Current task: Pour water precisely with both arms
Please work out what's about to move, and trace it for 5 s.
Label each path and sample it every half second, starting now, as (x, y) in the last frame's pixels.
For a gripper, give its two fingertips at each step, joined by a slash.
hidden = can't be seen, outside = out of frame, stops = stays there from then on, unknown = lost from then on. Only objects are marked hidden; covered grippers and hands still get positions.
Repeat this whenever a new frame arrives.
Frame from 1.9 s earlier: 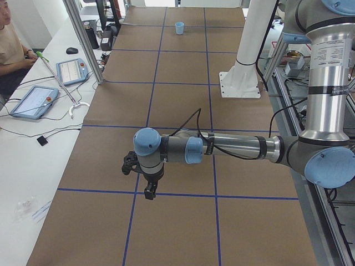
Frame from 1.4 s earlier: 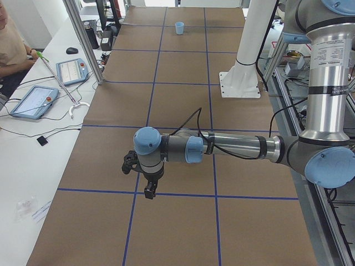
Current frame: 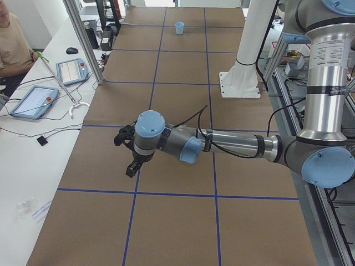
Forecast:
pale green bowl: hidden hidden hidden (182, 151) (182, 151) (182, 149) (181, 146) (180, 140) (174, 119) (168, 98) (168, 85)
robot's left gripper: (133, 174)/(146, 158) (144, 168)/(153, 152) (159, 164)/(165, 148) (165, 163)/(169, 148) (171, 165)/(175, 151) (175, 164)/(179, 151) (177, 158)/(178, 156) (179, 145)/(179, 144) (169, 122)/(169, 122) (164, 100)/(165, 100) (165, 88)/(165, 88)

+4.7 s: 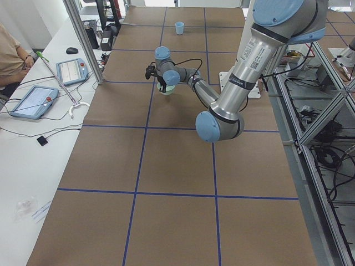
pale green bowl: (166, 88) (169, 83) (172, 80) stops
robot's left gripper: (164, 93)/(164, 93) (166, 86)/(166, 86) (171, 84)/(171, 84) (169, 84)/(170, 79) (161, 91)/(166, 81) (145, 116)/(155, 107) (143, 155)/(154, 142) (145, 163)/(155, 149) (145, 163)/(155, 149) (147, 164)/(157, 150) (149, 164)/(159, 150)
robot's right gripper: (175, 6)/(174, 0) (175, 6)/(174, 0) (175, 5)/(174, 0) (175, 5)/(173, 0) (173, 5)/(173, 1) (174, 8)/(175, 4) (177, 15)/(179, 11) (180, 20)/(184, 16) (181, 28)/(186, 23) (180, 30)/(186, 26) (178, 32)/(183, 28)

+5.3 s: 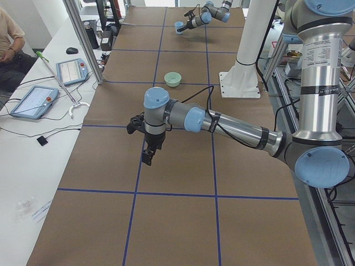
light blue cup: (180, 28) (180, 28) (180, 28) (179, 27) (175, 25) (171, 25) (170, 32) (170, 40) (171, 49) (172, 54) (174, 58)
robot's left gripper: (149, 164)/(159, 150) (149, 164)/(159, 150) (149, 165)/(159, 150) (150, 167)/(159, 152) (153, 177)/(160, 160) (154, 195)/(160, 175) (155, 197)/(161, 177) (155, 198)/(161, 177) (156, 199)/(162, 178) (159, 201)/(164, 180) (161, 203)/(165, 182)
robot's right gripper: (177, 33)/(183, 29) (177, 32)/(183, 28) (176, 32)/(182, 28) (176, 31)/(180, 28) (173, 29)/(177, 26) (168, 30)/(171, 27) (168, 36)/(167, 32) (172, 46)/(168, 42) (175, 54)/(168, 51) (174, 62)/(167, 59) (177, 66)/(170, 62)

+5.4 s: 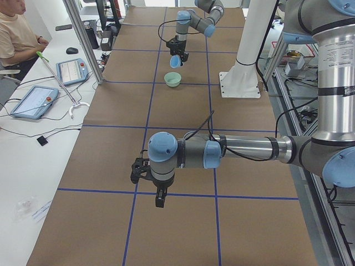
light blue cup: (175, 62) (176, 64) (176, 65) (177, 65) (178, 64) (179, 63) (180, 62) (175, 52) (171, 42) (170, 34) (169, 29)
robot's right gripper: (181, 67)/(174, 63) (183, 68)/(176, 64) (183, 69)/(176, 64) (184, 69)/(177, 63) (186, 66)/(180, 60) (187, 64)/(181, 58) (186, 65)/(180, 58) (181, 59)/(175, 53) (176, 48)/(170, 43) (174, 40)/(170, 35) (171, 34)/(169, 30)

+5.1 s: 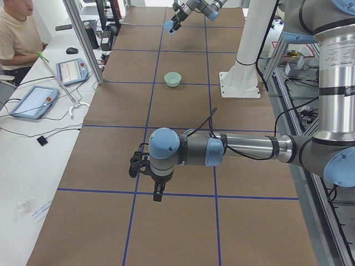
light blue cup: (169, 27) (171, 31) (173, 34) (174, 38) stops
robot's left gripper: (158, 196)/(163, 175) (158, 196)/(163, 175) (159, 196)/(163, 175) (159, 196)/(163, 175) (159, 196)/(163, 175) (158, 196)/(163, 175) (152, 187)/(158, 166) (138, 166)/(147, 148) (134, 140)/(141, 124) (145, 120)/(151, 106) (158, 103)/(161, 90)
robot's right gripper: (170, 34)/(168, 29) (170, 37)/(169, 32) (172, 40)/(171, 36) (173, 41)/(171, 35) (173, 39)/(171, 33) (169, 34)/(168, 29) (162, 29)/(160, 24) (158, 18)/(156, 12) (160, 7)/(159, 2) (168, 4)/outside (172, 4)/(170, 0)

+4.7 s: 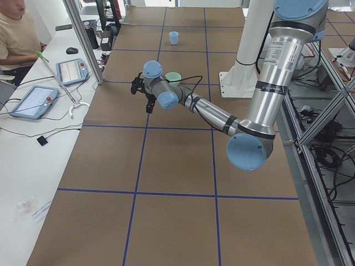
pale green bowl: (172, 79) (172, 79) (172, 79) (172, 79) (172, 79) (172, 76) (171, 81) (164, 100) (161, 119) (161, 137) (161, 155)
robot's left gripper: (151, 112)/(155, 99) (162, 95)/(164, 84) (169, 86)/(169, 76) (173, 88)/(172, 80) (174, 87)/(174, 84) (174, 84)/(174, 84) (169, 82)/(169, 82) (159, 103)/(159, 103) (152, 127)/(153, 127) (153, 149)/(153, 149) (154, 160)/(154, 159)

